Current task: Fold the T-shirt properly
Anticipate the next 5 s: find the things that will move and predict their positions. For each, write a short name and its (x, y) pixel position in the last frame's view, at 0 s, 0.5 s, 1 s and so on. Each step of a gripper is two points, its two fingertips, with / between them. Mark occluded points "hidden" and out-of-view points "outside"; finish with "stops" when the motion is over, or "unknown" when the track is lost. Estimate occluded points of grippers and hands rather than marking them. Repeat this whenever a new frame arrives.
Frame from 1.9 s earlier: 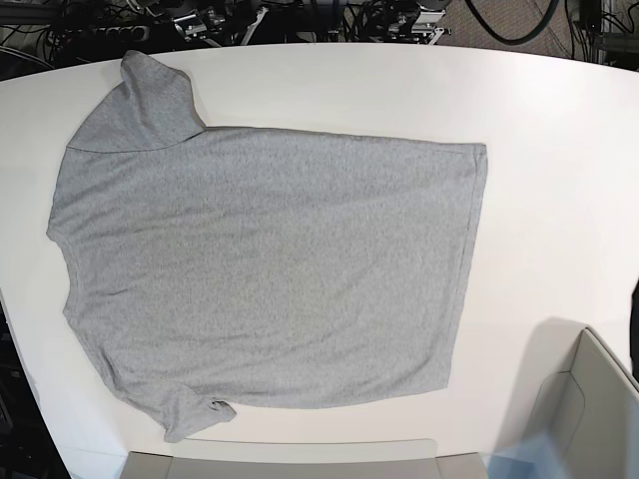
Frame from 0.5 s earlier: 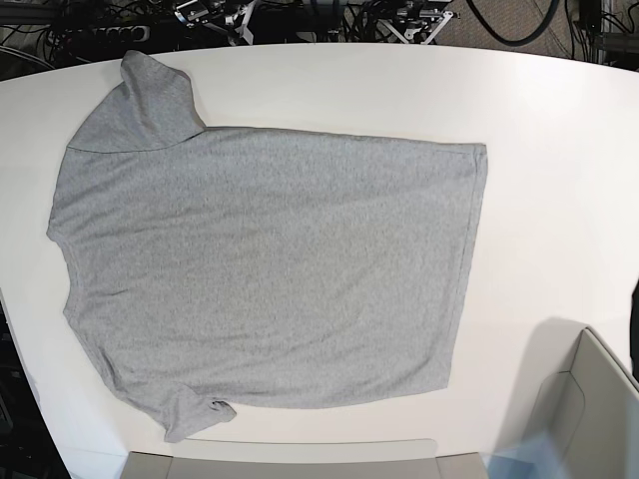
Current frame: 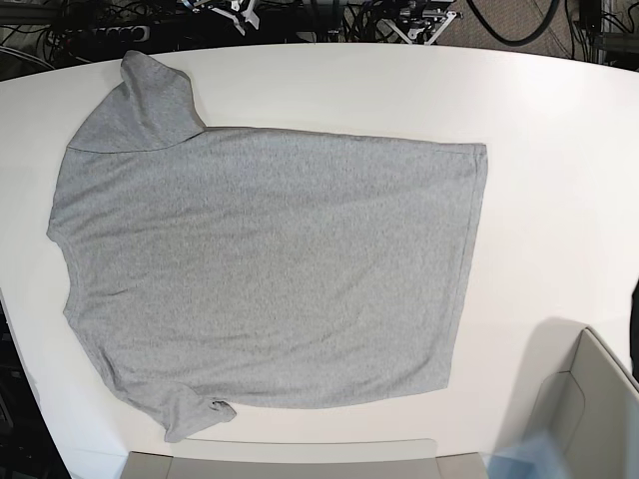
robot's left gripper: (401, 24)/(401, 24) (401, 23)/(401, 23) (415, 26)/(415, 26) (417, 30)/(417, 30) (423, 35)/(422, 35) (430, 54)/(430, 54) (436, 34)/(435, 34) outside (534, 23)/(533, 23) (598, 78)/(598, 78) (611, 154)/(610, 155)
robot's right gripper: outside (250, 16)/(249, 16) (250, 12)/(250, 12) (251, 5)/(250, 6) (256, 10)/(256, 10) outside outside outside outside (210, 61)/(209, 61) (248, 79)/(247, 79)

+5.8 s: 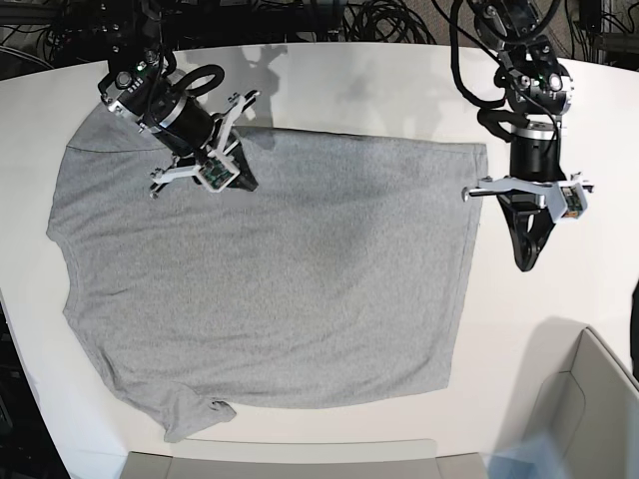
grey T-shirt: (256, 259) (256, 259) (256, 259) (256, 259) (256, 259) (256, 259) (256, 259) (255, 260) (254, 261) (263, 255) (274, 249)
robot's left gripper: (511, 259)/(510, 259) (487, 261)/(486, 261) (471, 236)/(471, 236) (435, 220)/(434, 220) (439, 221)/(439, 221) (459, 187)/(450, 186) (487, 166)/(476, 169) (478, 161)/(467, 163) (450, 161)/(448, 162) (476, 155)/(474, 155) (502, 151)/(500, 151)
robot's right gripper: (245, 189)/(245, 190) (243, 180)/(235, 188) (111, 171)/(105, 172) (95, 92)/(91, 91) (126, 112)/(123, 111) (123, 113)/(120, 113) (116, 112)/(113, 112) (129, 120)/(125, 120) (131, 121)/(131, 121) (121, 101)/(121, 101) (84, 100)/(83, 100)

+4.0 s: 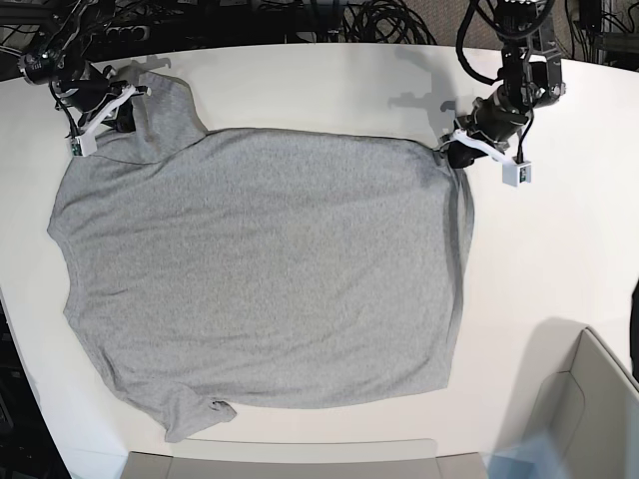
grey T-shirt: (254, 261) (264, 255) (274, 248) stops
robot's left gripper: (448, 161)/(447, 161) (477, 155)/(475, 155) (503, 151)/(501, 151) (500, 150)/(498, 150) (500, 151)/(498, 151) (500, 151)/(498, 152) (490, 150)/(488, 151) (490, 150)/(488, 150) (490, 151)/(488, 151) (480, 150)/(479, 151) (481, 153)/(479, 154)
robot's right gripper: (132, 122)/(132, 122) (120, 102)/(120, 102) (83, 99)/(83, 99) (109, 107)/(94, 108) (142, 145)/(125, 150) (146, 154)/(128, 160) (154, 158)/(138, 161) (205, 173)/(190, 180) (201, 181)/(190, 186) (172, 191)/(159, 201) (138, 139)/(124, 141)

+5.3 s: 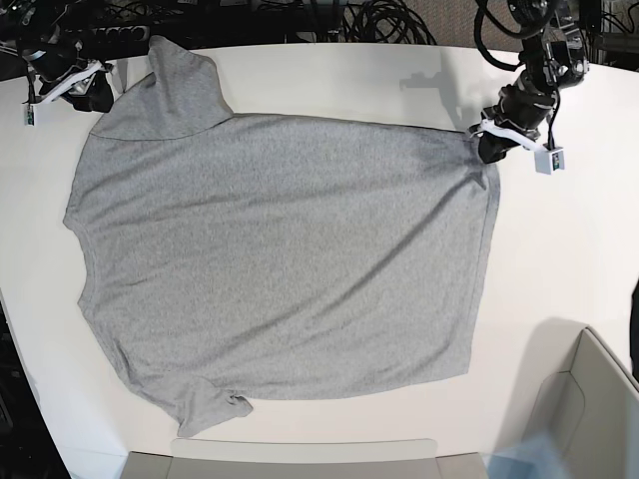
grey T-shirt: (275, 247) (275, 247) (275, 247) (275, 247) (272, 244) (268, 251) (269, 266) (271, 281) (271, 297) (272, 304) (273, 307)
robot's left gripper: (480, 153)/(479, 154) (480, 153)/(479, 154) (480, 153)/(479, 154) (477, 154)/(475, 155) (492, 147)/(491, 147) (492, 147)/(490, 147) (494, 189)/(493, 190) (502, 228)/(500, 229) (509, 251)/(508, 252) (491, 275)/(490, 275) (492, 288)/(490, 288)
robot's right gripper: (105, 110)/(91, 108) (129, 98)/(117, 94) (145, 119)/(134, 115) (152, 115)/(151, 115) (124, 112)/(123, 112) (88, 153)/(87, 153) (94, 193)/(93, 194) (123, 212)/(122, 213) (109, 248)/(108, 249) (123, 265)/(122, 265) (129, 282)/(128, 282)

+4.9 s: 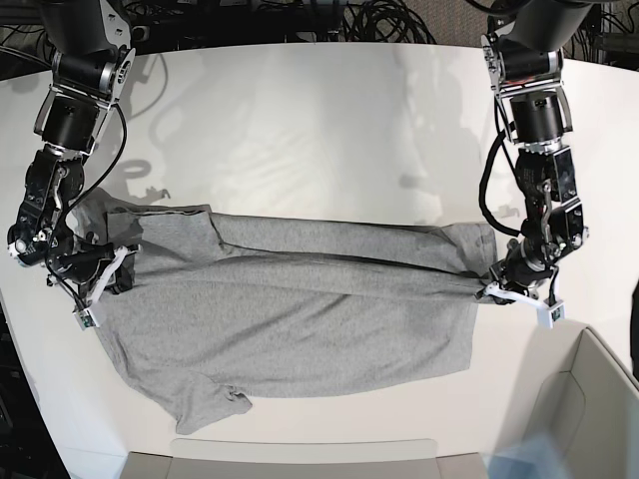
robot's left gripper: (493, 292)/(492, 293) (492, 283)/(490, 284) (501, 299)/(495, 302) (496, 269)/(489, 272) (493, 260)/(483, 263) (492, 259)/(483, 263) (479, 242)/(468, 246) (493, 241)/(482, 246) (490, 240)/(479, 243) (463, 249)/(455, 252) (489, 238)/(487, 238)
robot's right gripper: (126, 285)/(125, 286) (126, 299)/(125, 299) (111, 314)/(98, 317) (76, 228)/(64, 228) (99, 242)/(88, 241) (100, 238)/(89, 237) (102, 240)/(91, 239) (103, 238)/(91, 237) (103, 238)/(91, 237) (102, 238)/(92, 237) (84, 227)/(81, 227)

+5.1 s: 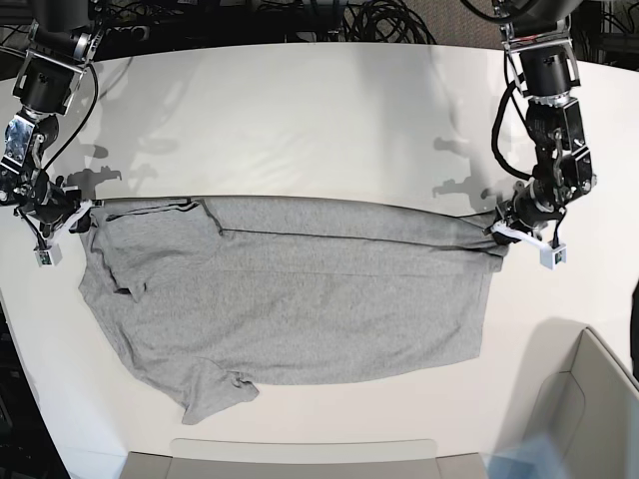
grey T-shirt: (279, 291) (291, 249) (303, 209) (311, 191) (316, 187) (316, 187) (316, 187) (316, 187) (316, 187) (316, 187) (313, 180)
robot's left gripper: (493, 237)/(492, 238) (510, 185)/(508, 185) (533, 126)/(531, 126) (539, 108)/(538, 108) (563, 126)/(553, 127) (563, 112)/(552, 113) (585, 153)/(574, 155) (531, 229)/(518, 229) (507, 240)/(494, 240) (499, 239)/(487, 239) (500, 237)/(488, 237)
robot's right gripper: (83, 225)/(80, 225) (87, 191)/(84, 192) (97, 145)/(94, 146) (112, 119)/(108, 121) (119, 117)/(115, 119) (100, 116)/(87, 124) (88, 212)/(73, 219) (148, 294)/(133, 303) (181, 312)/(167, 322) (169, 269)/(157, 273) (146, 208)/(133, 215)

